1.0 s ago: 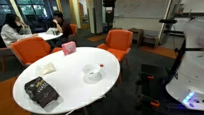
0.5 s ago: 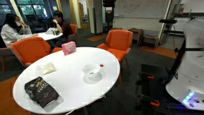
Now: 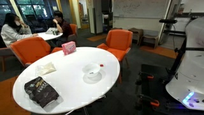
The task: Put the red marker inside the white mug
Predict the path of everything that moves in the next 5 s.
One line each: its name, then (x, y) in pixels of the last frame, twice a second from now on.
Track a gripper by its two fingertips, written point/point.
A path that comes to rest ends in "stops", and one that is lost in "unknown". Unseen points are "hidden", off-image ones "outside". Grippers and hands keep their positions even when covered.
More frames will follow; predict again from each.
red marker: (98, 65) (98, 65) (98, 65) (98, 65) (98, 65) (98, 65) (98, 65) (98, 65) (98, 65) (98, 65) (102, 59)
gripper: (108, 21)/(106, 24) (104, 29)/(103, 33) (106, 41)/(105, 45) (107, 45)/(106, 49) (107, 47)/(106, 51) (104, 54)/(103, 59) (102, 59)/(101, 63) (100, 62)/(99, 66) (100, 65)/(99, 66) (99, 65)/(99, 66) (103, 59)/(103, 60)

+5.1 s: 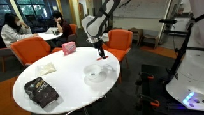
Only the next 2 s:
red marker: (103, 58) (104, 58) (100, 66) (98, 68) (96, 71)
gripper: (104, 58)/(104, 59) (106, 57)/(106, 58) (102, 65)/(103, 66) (98, 65)/(100, 67) (92, 59)/(94, 64)

